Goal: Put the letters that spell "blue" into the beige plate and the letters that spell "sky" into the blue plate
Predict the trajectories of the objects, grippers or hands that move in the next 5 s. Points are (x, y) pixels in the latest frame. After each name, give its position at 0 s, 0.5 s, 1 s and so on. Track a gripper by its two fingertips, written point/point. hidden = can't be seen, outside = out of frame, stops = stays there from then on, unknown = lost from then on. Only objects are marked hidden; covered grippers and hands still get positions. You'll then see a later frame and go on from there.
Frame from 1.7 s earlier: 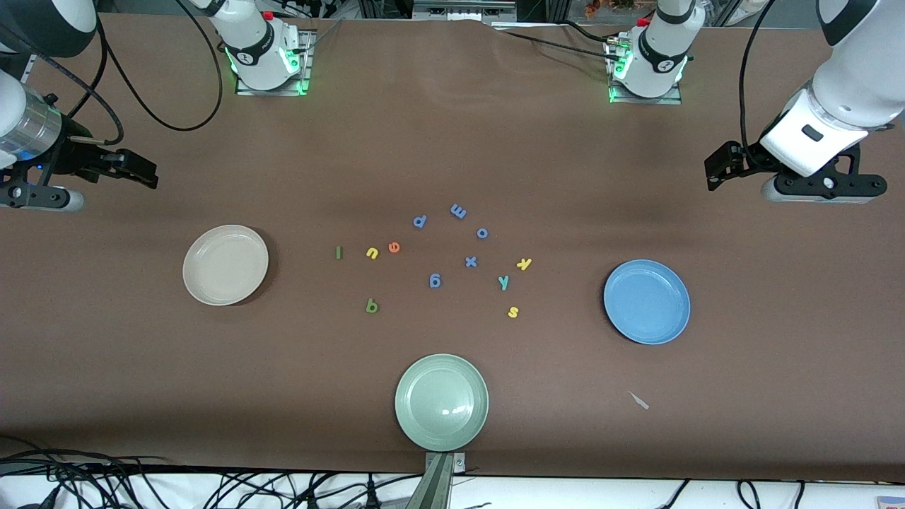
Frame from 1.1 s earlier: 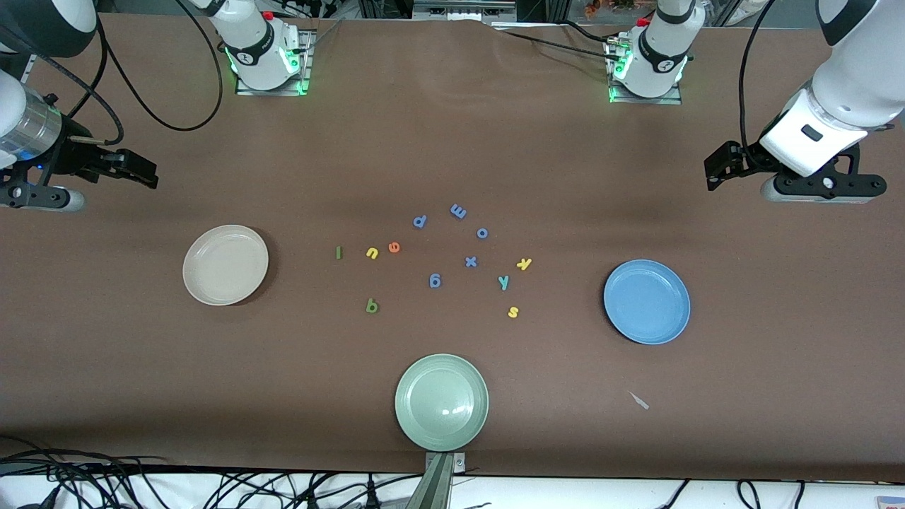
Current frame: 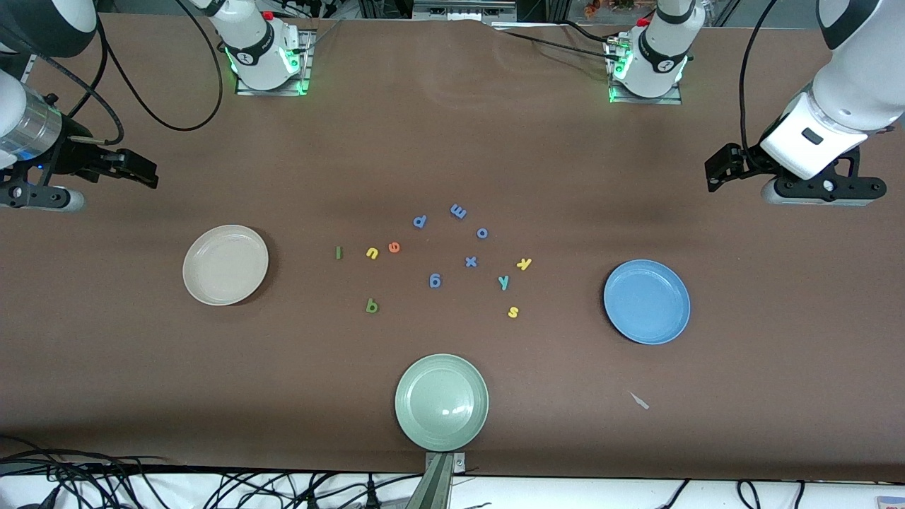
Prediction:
robot's left gripper: (710, 187)/(766, 188) (710, 187)/(766, 188) (710, 187)/(766, 188) (710, 187)/(766, 188) (710, 187)/(766, 188) (708, 186)/(764, 188) (702, 190)/(756, 192) (634, 222)/(682, 229) (562, 276)/(605, 277) (530, 314)/(568, 316) (507, 310)/(540, 316)
robot's right gripper: (101, 178)/(154, 183) (101, 178)/(154, 183) (101, 178)/(154, 183) (101, 178)/(154, 183) (116, 189)/(168, 193) (170, 216)/(219, 215) (234, 245)/(277, 241) (260, 252)/(300, 251) (297, 244)/(334, 242) (314, 247)/(349, 244) (322, 250)/(348, 248)

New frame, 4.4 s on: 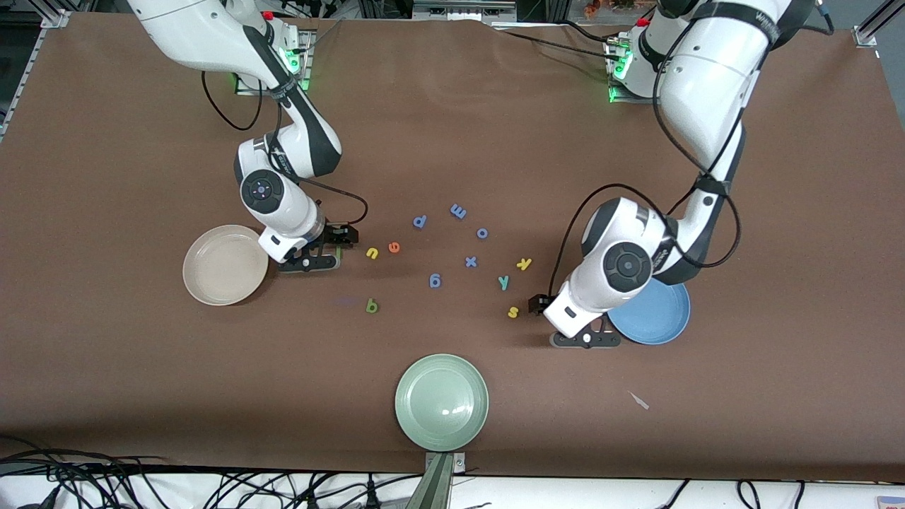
green letter l: (338, 253) hidden hidden hidden hidden hidden hidden hidden (240, 266) stops
yellow letter s: (513, 312) hidden hidden hidden hidden hidden hidden hidden (624, 314) stops
robot's left gripper: (538, 310)/(576, 311) (513, 313)/(546, 318) (503, 310)/(531, 316) (502, 310)/(526, 315) (511, 315)/(520, 317) (576, 326)/(586, 328) (629, 319)/(638, 322) (608, 311)/(640, 322) (528, 277)/(567, 284) (510, 256)/(546, 265) (514, 257)/(541, 269)
robot's right gripper: (313, 247)/(349, 244) (319, 248)/(347, 246) (334, 251)/(343, 250) (333, 252)/(337, 251) (279, 260)/(283, 259) (230, 262)/(239, 261) (229, 267)/(265, 264) (266, 254)/(304, 256) (298, 262)/(336, 268) (342, 285)/(377, 293) (349, 297)/(383, 304)

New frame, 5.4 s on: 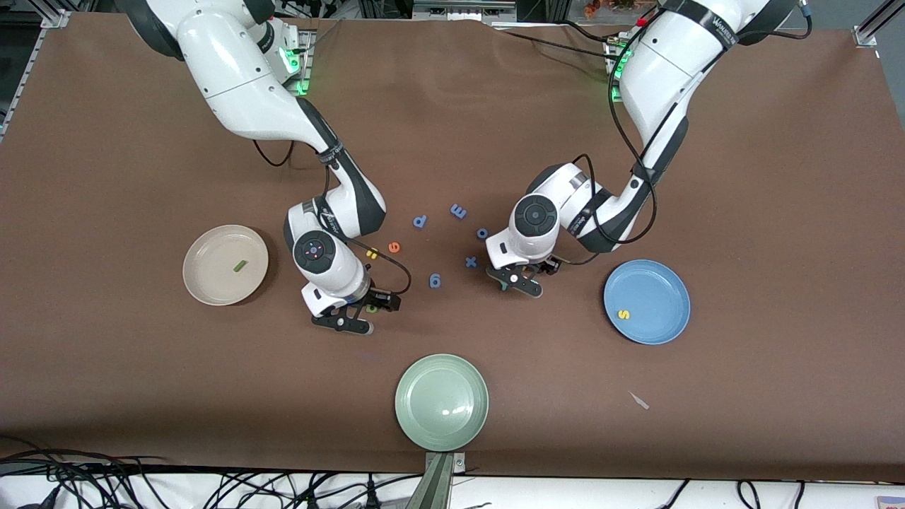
green letter b: (372, 305) (372, 305) (372, 305) hidden hidden hidden hidden hidden (233, 256) stops
robot's left gripper: (515, 257)/(538, 268) (522, 262)/(530, 266) (588, 274)/(597, 279) (646, 286)/(655, 290) (613, 279)/(644, 292) (544, 271)/(583, 278) (489, 272)/(526, 272) (491, 282)/(526, 281) (496, 282)/(516, 281) (502, 282)/(512, 282) (535, 290)/(546, 290)
robot's right gripper: (356, 302)/(389, 308) (361, 304)/(386, 308) (367, 305)/(378, 307) (349, 302)/(360, 303) (276, 285)/(287, 285) (228, 260)/(240, 259) (229, 257)/(266, 255) (300, 252)/(338, 259) (353, 254)/(386, 268) (353, 251)/(384, 265) (357, 252)/(380, 262)

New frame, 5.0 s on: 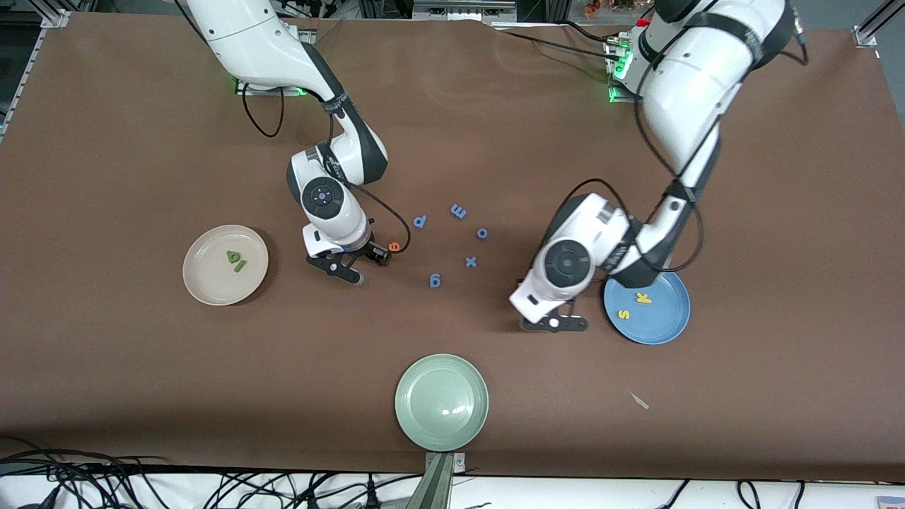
robot's left gripper: (537, 290)/(547, 290) (611, 296)/(622, 297) (618, 292)/(638, 294) (632, 294)/(678, 299) (710, 262)/(768, 260) (702, 205)/(755, 202) (703, 192)/(754, 188) (703, 192)/(755, 189) (704, 192)/(756, 189) (710, 192)/(763, 190) (710, 192)/(763, 190)
robot's right gripper: (357, 252)/(380, 262) (367, 254)/(375, 258) (332, 256)/(341, 258) (242, 256)/(253, 256) (209, 259)/(232, 260) (266, 258)/(305, 262) (340, 243)/(376, 252) (377, 240)/(411, 249) (383, 243)/(406, 249) (386, 247)/(404, 252) (386, 249)/(397, 252)

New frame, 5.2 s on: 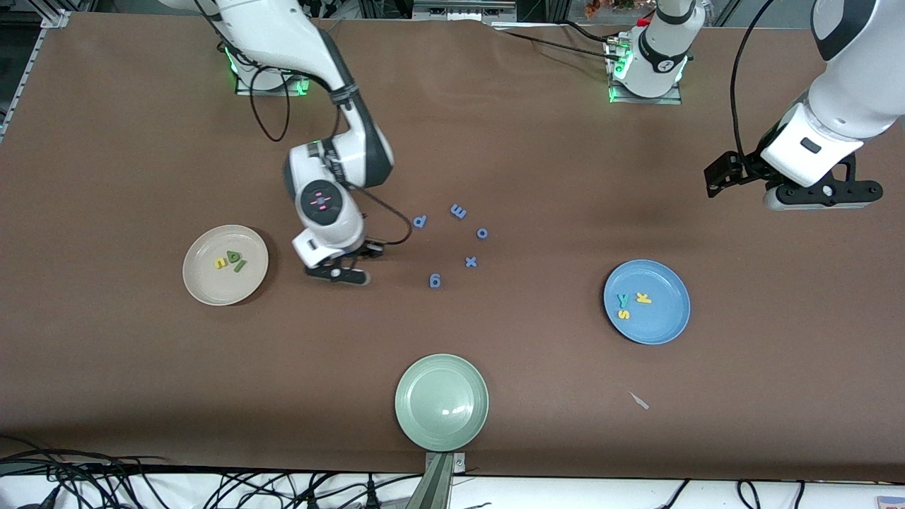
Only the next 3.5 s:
robot's right gripper: (357, 253)/(368, 255) (268, 258)/(280, 259) (218, 265)/(238, 266) (224, 263)/(264, 262) (240, 244)/(284, 244) (231, 226)/(281, 223) (151, 213)/(203, 214) (102, 195)/(154, 199)

